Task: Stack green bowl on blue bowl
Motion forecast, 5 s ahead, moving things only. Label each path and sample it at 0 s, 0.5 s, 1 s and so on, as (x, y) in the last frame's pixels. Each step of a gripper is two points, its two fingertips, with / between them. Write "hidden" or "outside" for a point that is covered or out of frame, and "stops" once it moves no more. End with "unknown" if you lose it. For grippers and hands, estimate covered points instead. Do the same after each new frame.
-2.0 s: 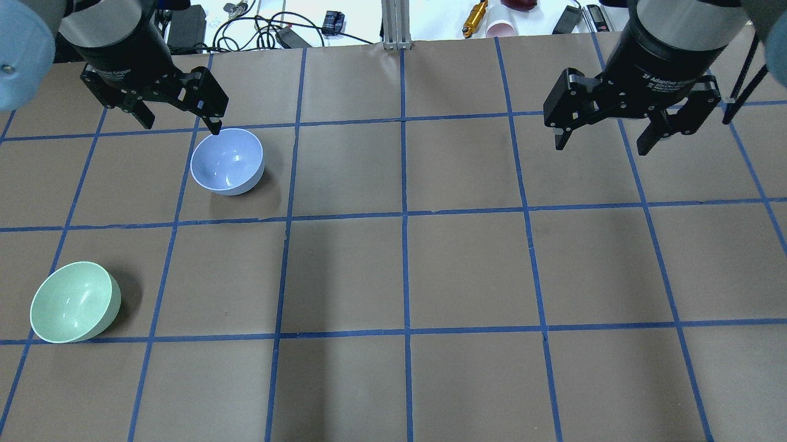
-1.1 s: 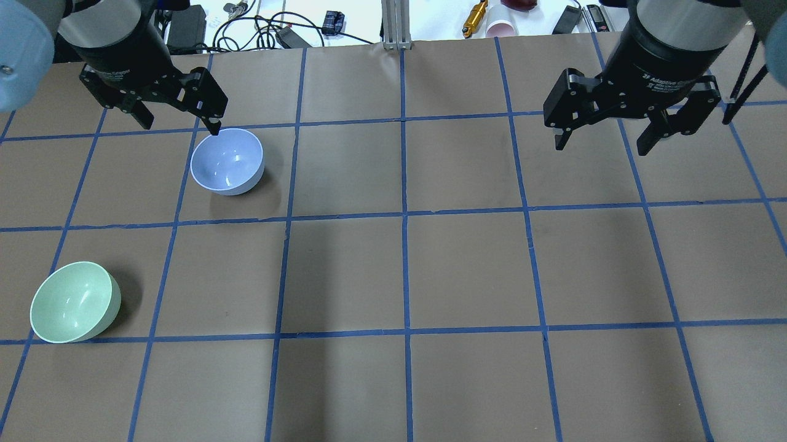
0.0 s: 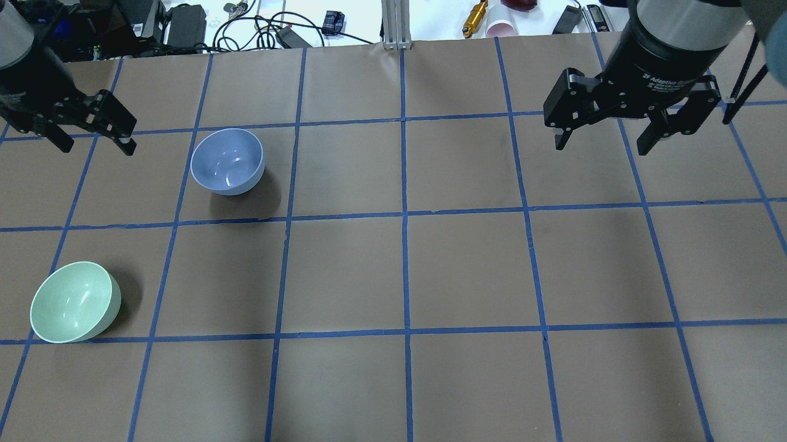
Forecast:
robot's left gripper: (72, 149)/(130, 152) (19, 194)/(71, 195) outside/(34, 231) outside/(38, 261) (16, 279)/(53, 284) (30, 294)/(67, 299) (36, 304)/(72, 308) (40, 312)/(75, 316) (46, 315)/(78, 317) (60, 317)/(71, 318) (58, 314)/(67, 314)

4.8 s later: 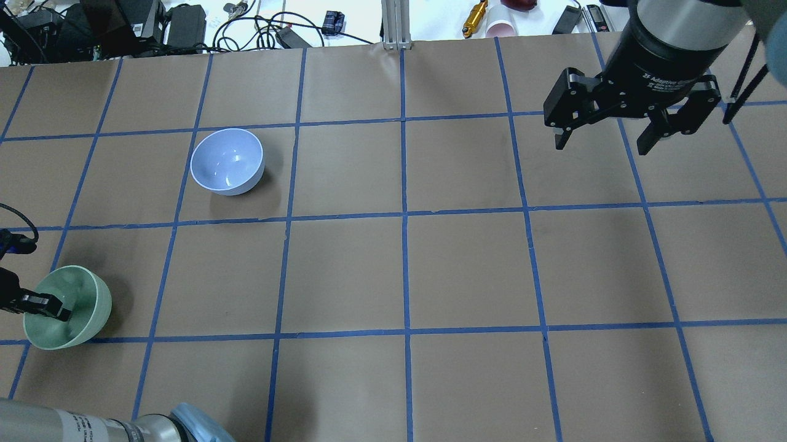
green bowl: (68, 307) (65, 304) (63, 297) (57, 275) (64, 238) (101, 194) (135, 169) (164, 153) (193, 138) (209, 133) (214, 136)
robot's left gripper: (59, 315)/(69, 316) (53, 309)/(59, 309) (47, 302)/(51, 302) (40, 281)/(44, 281) (44, 247)/(49, 247) (80, 212)/(85, 211) (129, 175)/(133, 173) (163, 156)/(167, 154) (181, 153)/(185, 151) (192, 151)/(196, 149) (197, 156)/(201, 154)

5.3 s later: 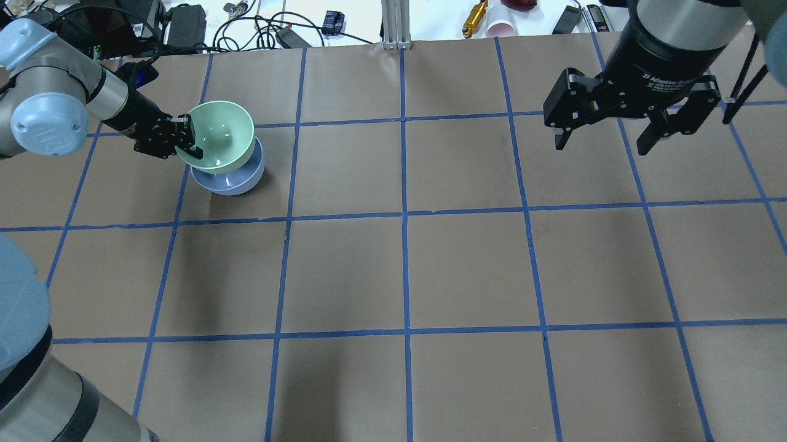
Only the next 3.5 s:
green bowl: (216, 138) (229, 154) stops
robot's left gripper: (198, 157)/(202, 155) (193, 160)/(207, 155) (174, 159)/(207, 145) (150, 150)/(195, 141) (147, 132)/(205, 133) (159, 129)/(221, 134) (158, 132)/(222, 135) (162, 135)/(225, 139)

